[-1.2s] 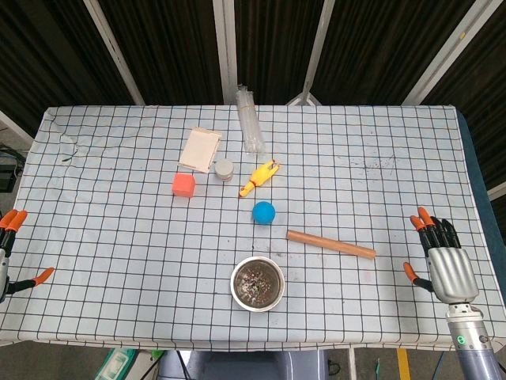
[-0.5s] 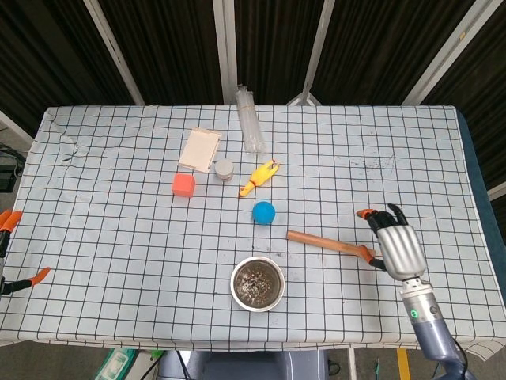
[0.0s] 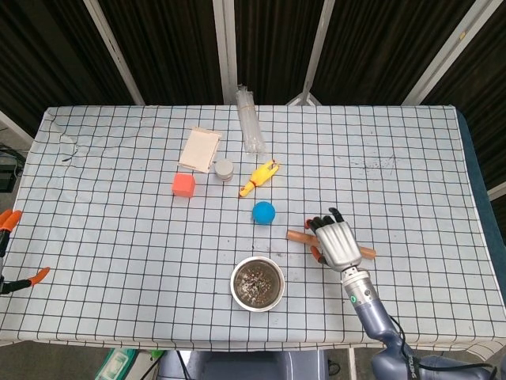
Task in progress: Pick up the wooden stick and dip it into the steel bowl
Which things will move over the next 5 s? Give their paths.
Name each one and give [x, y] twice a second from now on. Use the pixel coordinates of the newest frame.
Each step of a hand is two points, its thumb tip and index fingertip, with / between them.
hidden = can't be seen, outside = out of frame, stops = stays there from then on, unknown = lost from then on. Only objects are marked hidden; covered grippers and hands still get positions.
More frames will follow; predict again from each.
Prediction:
wooden stick: [330, 245] [330, 245] [330, 245] [330, 245] [331, 245] [330, 245] [329, 243] [328, 242] [324, 242] [317, 238] [310, 231]
right hand: [311, 247]/[306, 226] [304, 244]/[297, 223] [301, 242]/[295, 225] [301, 244]/[295, 228] [299, 245]/[295, 231] [298, 245]/[295, 233] [297, 244]/[295, 232] [296, 243]/[294, 231] [294, 242]/[292, 230] [293, 235]/[292, 222] [294, 225]/[295, 212]

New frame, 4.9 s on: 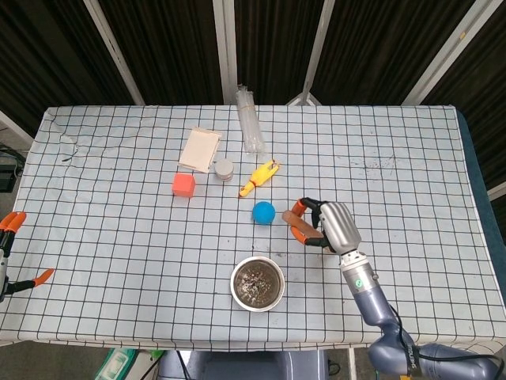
wooden stick: [311, 233] [306, 230] [293, 245] [277, 265] [266, 269] [259, 274] [256, 278] [255, 278] [253, 279] [257, 273] [299, 244]
right hand: [292, 227]/[293, 214] [298, 225]/[301, 209] [293, 243]/[293, 226] [277, 267]/[271, 253] [263, 274]/[259, 259] [254, 279]/[251, 264] [251, 282]/[247, 266] [249, 283]/[246, 267] [247, 284]/[244, 268] [251, 279]/[248, 263] [289, 250]/[288, 235]

